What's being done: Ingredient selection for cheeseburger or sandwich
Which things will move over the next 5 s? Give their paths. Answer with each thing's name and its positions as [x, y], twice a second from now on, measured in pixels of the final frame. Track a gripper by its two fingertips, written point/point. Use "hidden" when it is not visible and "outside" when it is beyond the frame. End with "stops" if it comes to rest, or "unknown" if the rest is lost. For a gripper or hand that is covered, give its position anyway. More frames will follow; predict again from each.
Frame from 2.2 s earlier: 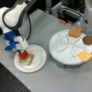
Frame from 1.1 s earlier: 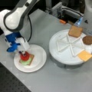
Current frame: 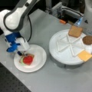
gripper: [22, 56]/[26, 56] [20, 55]/[26, 55] [19, 42]/[26, 44] [34, 36]/[42, 42] [48, 34]/[56, 41] [53, 34]/[61, 41] [58, 37]/[67, 44] [61, 37]/[70, 44] [69, 37]/[79, 44] [68, 36]/[78, 43] [65, 36]/[75, 43]

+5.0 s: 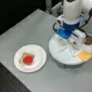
brown burger patty: [88, 40] [88, 40] [88, 40] [87, 39] [85, 37] [82, 35] [82, 34] hidden hidden hidden hidden
yellow cheese slice: [85, 56] [85, 56] [85, 56] [86, 55] [87, 52] [88, 49] stops
gripper: [65, 36]/[75, 43] [64, 40]/[74, 47] [64, 42]/[74, 48] [65, 42]/[75, 48] [64, 42]/[77, 43] [61, 41]/[73, 40] [63, 42]/[76, 40] [67, 43]/[80, 42] [67, 43]/[80, 46] [68, 43]/[81, 48] [66, 39]/[78, 44]

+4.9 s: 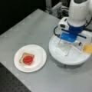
brown bread slice: hidden hidden hidden hidden hidden hidden [60, 33] [57, 35] [57, 35] [57, 35] [57, 35]
yellow cheese slice: [89, 49] [89, 49] [89, 49] [89, 49] [89, 49] [89, 48] [88, 43] [87, 40] stops
gripper: [67, 40]/[79, 44] [64, 39]/[76, 43] [64, 40]/[76, 44] [64, 41]/[75, 45] [63, 41]/[75, 45] [63, 43]/[75, 45] [63, 44]/[75, 44] [63, 46]/[74, 43] [63, 45]/[75, 42] [66, 36]/[79, 34] [65, 28]/[79, 31]

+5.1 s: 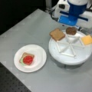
gripper: [64, 26]/[78, 30] [56, 15]/[67, 21] [49, 14]/[57, 18] [47, 19]/[54, 21] [47, 24]/[53, 22] [49, 27]/[54, 25] [52, 31]/[56, 28] [53, 32]/[57, 28] [54, 34]/[58, 29] [54, 34]/[58, 30] [54, 34]/[58, 30]

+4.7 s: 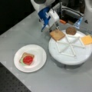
brown bread slice: [57, 35] [57, 34] [55, 33] [50, 31] [44, 30] [36, 32] [26, 44] [19, 52] [20, 55] [23, 57] [26, 56]
gripper: [54, 34]/[58, 30] [54, 34]/[57, 31] [54, 33]/[55, 32] [49, 30]/[49, 30] [41, 26]/[42, 25] [34, 28]/[35, 29] [22, 42]/[23, 43] [15, 48]/[17, 49] [17, 52]/[19, 53] [21, 54]/[22, 55] [23, 53]/[24, 53]

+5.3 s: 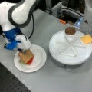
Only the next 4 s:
red tomato slice: [28, 60] hidden [29, 65] [30, 65] [31, 65] [33, 64] [34, 64] stops
brown bread slice: [26, 56] [27, 59] [26, 58] [26, 58] [28, 58] [33, 59] [37, 60] stops
gripper: [23, 53]/[24, 54] [24, 56]/[25, 57] [24, 56]/[25, 56] [23, 56]/[25, 56] [24, 55]/[26, 55] [22, 55]/[28, 55] [21, 53]/[28, 53] [19, 49]/[25, 49] [14, 41]/[22, 45]

